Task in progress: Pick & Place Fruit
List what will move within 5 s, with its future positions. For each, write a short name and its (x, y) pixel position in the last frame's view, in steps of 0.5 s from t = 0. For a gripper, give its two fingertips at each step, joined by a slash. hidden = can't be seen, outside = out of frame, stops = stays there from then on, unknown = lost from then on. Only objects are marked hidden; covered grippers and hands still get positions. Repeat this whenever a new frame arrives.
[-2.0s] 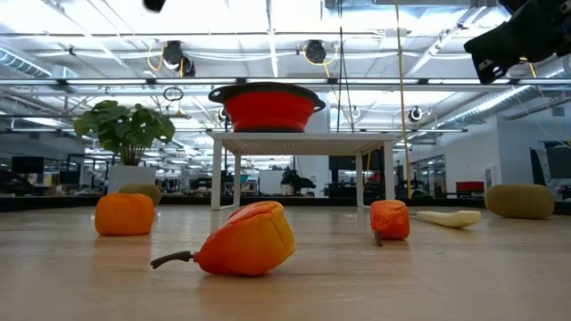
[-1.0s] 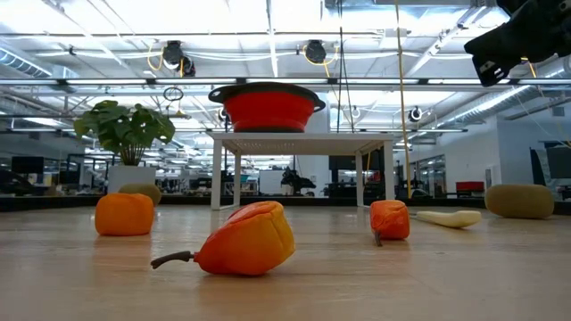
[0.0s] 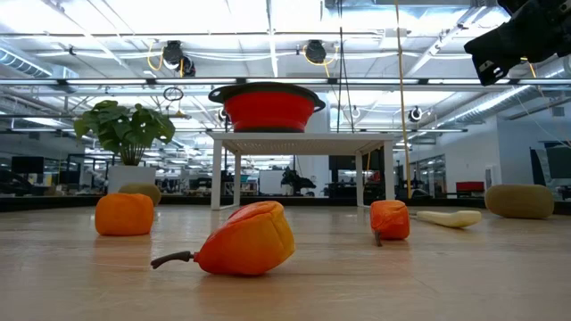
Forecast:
red and yellow mango: hidden hidden hidden (235, 0) (236, 2) (257, 11) (265, 31) (270, 54) (275, 76) hidden hidden
robot's left gripper: outside outside outside outside (243, 11)/outside (261, 18)/outside (269, 53)/(282, 40) (269, 80)/(283, 70) (272, 91)/(285, 83) (274, 102)/(287, 94) (274, 110)/(287, 103)

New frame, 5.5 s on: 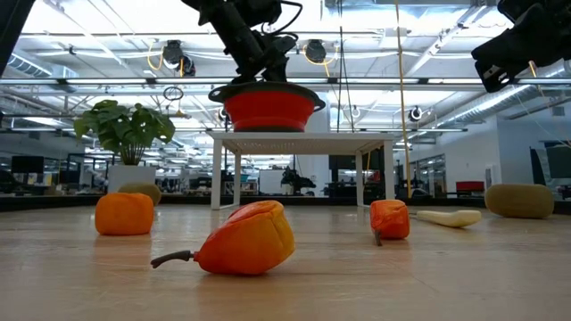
robot's left gripper: (275, 110)/(289, 101) (272, 110)/(290, 101) (263, 68)/(277, 57) (249, 27)/(255, 19) outside outside outside (121, 3)/(121, 2) (133, 13)/(137, 11) (110, 85)/(120, 84) (105, 121)/(131, 121)

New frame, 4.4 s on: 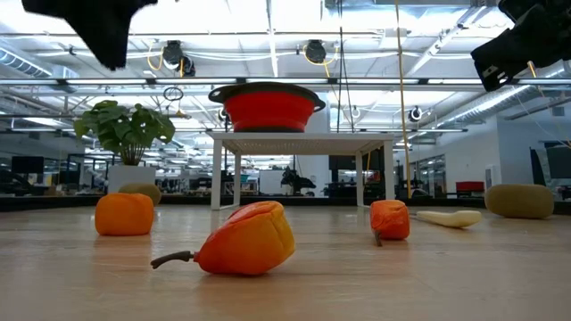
brown kiwi: (139, 195) (139, 195) (139, 195) (139, 195) (139, 195) (139, 195) (139, 195) (139, 183) (140, 161) (140, 144) hidden
robot's left gripper: (110, 74)/(118, 72) (104, 115)/(126, 115) (111, 151)/(143, 154) (123, 173)/(153, 174) (129, 187)/(158, 186) (131, 199)/(160, 197) (132, 201)/(156, 200) (135, 201)/(153, 200) (127, 192)/(147, 186) (148, 142)/(162, 123) (203, 11)/outside

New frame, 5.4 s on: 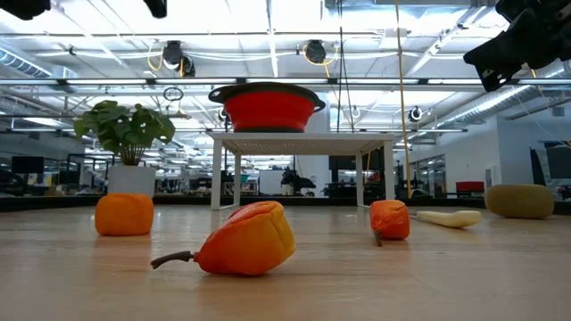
brown kiwi: hidden hidden hidden hidden hidden hidden (193, 9) (186, 22) (212, 25) (238, 27) (266, 39)
robot's left gripper: outside outside outside outside outside outside (197, 20)/outside (188, 32)/(195, 11) (201, 13)/outside (239, 24)/(250, 14) (264, 45)/(275, 37)

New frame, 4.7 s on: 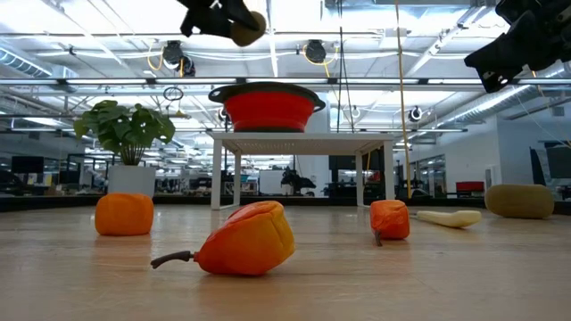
brown kiwi: (248, 29) (272, 49) (288, 72) (284, 85) (279, 90) hidden hidden hidden hidden hidden hidden
robot's left gripper: (247, 35)/(258, 27) (275, 52)/(286, 45) (285, 78)/(295, 72) (276, 93)/(286, 88) (276, 94)/(286, 89) (276, 103)/(286, 98) (276, 104)/(286, 99) (274, 102)/(289, 94) (259, 65)/(271, 54) (262, 56)/(265, 52) (272, 39)/(272, 39)

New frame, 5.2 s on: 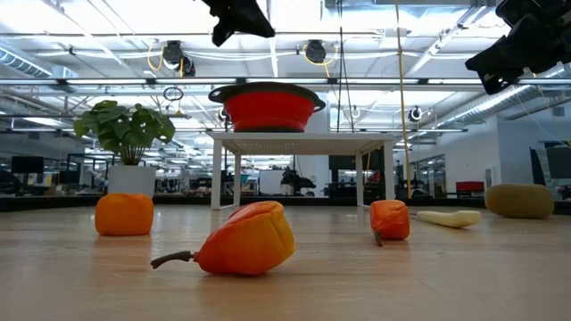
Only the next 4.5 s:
robot's left gripper: (273, 34)/(274, 34) (264, 10)/(264, 10) (206, 9)/(206, 8) (161, 15)/(160, 14) (137, 32)/(137, 31) (128, 36)/(127, 36) (132, 49)/(132, 48) (132, 49)/(132, 49) (132, 60)/(131, 59) (132, 64)/(131, 62)
robot's right gripper: (469, 67)/(469, 67) (468, 69)/(468, 69) (456, 72)/(456, 72) (454, 94)/(454, 94) (453, 71)/(453, 71) (469, 78)/(469, 78) (509, 109)/(509, 109) (525, 119)/(525, 119) (520, 120)/(516, 123) (524, 131)/(510, 137)

